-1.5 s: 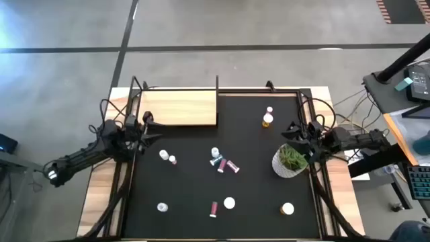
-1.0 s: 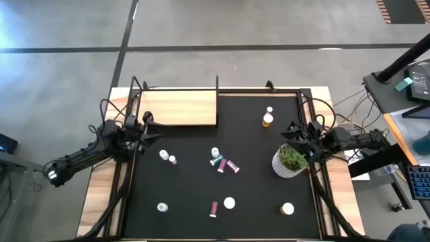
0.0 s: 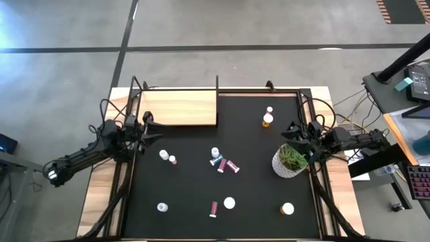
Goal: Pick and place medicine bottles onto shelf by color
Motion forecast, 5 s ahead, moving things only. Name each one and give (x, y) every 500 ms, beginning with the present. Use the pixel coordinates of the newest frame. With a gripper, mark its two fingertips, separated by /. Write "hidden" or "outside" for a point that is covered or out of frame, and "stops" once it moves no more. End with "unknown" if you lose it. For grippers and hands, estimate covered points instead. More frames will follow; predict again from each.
left gripper: (165, 126)/(163, 135) (165, 126)/(163, 135) (165, 126)/(163, 135) (165, 126)/(163, 135) (165, 126)/(163, 135) (165, 126)/(163, 135) (165, 126)/(163, 136) (164, 125)/(162, 135) (155, 114)/(154, 124) (155, 104)/(156, 111) (166, 98)/(167, 101)

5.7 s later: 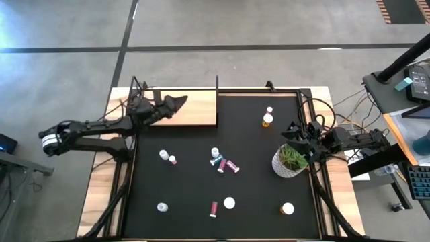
left gripper: (187, 96)/(187, 97) (193, 108)/(193, 110) (182, 118)/(181, 119) (173, 132)/(167, 136) (169, 144)/(159, 149) (170, 148)/(158, 153) (170, 148)/(158, 154) (169, 150)/(160, 157) (168, 151)/(161, 156) (169, 150)/(163, 155) (173, 147)/(167, 151)

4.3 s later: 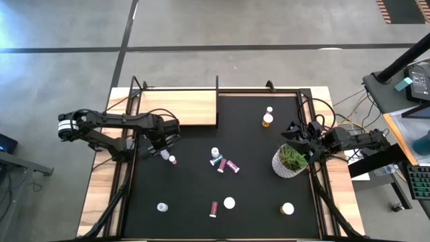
white medicine bottle: (165, 154) (168, 150) (172, 147) (175, 141) (175, 124) (166, 107) (161, 103) (160, 99) stops
left gripper: (168, 152)/(162, 156) (172, 148)/(165, 152) (175, 144)/(169, 149) (178, 138)/(172, 143) (178, 123)/(171, 125) (171, 109)/(163, 109) (165, 105)/(158, 101) (164, 101)/(158, 97) (163, 100)/(156, 95) stops

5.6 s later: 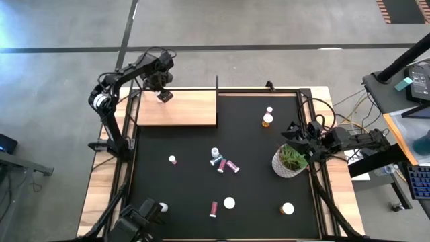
small pink bottle with white cap: (173, 160) (173, 160) (173, 160) (173, 160) (173, 160) (173, 160) (173, 160) (173, 160) (173, 160) (175, 155) (177, 148)
left gripper: (164, 99)/(154, 92) (165, 88)/(153, 80) (171, 89)/(154, 85) (179, 110)/(160, 107) (183, 129)/(164, 126) (182, 145)/(165, 146) (179, 154)/(166, 158) (177, 157)/(168, 160) (176, 158)/(170, 160) (177, 153)/(172, 155) (179, 146)/(174, 148)

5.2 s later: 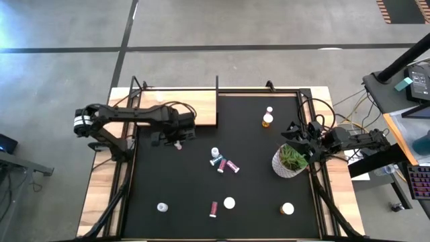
small pink bottle with white cap: (177, 145) (176, 127) (173, 111) (171, 104) (171, 100) (170, 98) (170, 97) (170, 97) (170, 97) (170, 97) hidden
left gripper: (180, 143)/(175, 145) (179, 126)/(173, 127) (177, 111)/(171, 111) (175, 104)/(169, 102) (174, 99)/(168, 98) (174, 98)/(168, 97) (173, 97)/(167, 96) (175, 96)/(166, 94) (174, 86)/(161, 83) (168, 82)/(154, 78) (179, 81)/(165, 75)

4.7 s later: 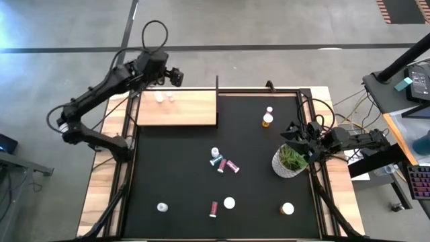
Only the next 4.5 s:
left gripper: (166, 83)/(150, 79) (187, 80)/(174, 72) (204, 78)/(194, 69) (204, 88)/(198, 77) (194, 92)/(189, 78) (188, 89)/(181, 74) (181, 86)/(174, 71) (177, 87)/(169, 72) (175, 89)/(167, 74) (172, 91)/(165, 76)
right gripper: (280, 134)/(285, 142) (280, 134)/(285, 142) (280, 134)/(285, 142) (282, 127)/(287, 135) (291, 118)/(294, 125) (288, 113)/(291, 118) (286, 108)/(288, 112) (276, 112)/(277, 115) (271, 114)/(271, 118) (272, 114)/(270, 119)

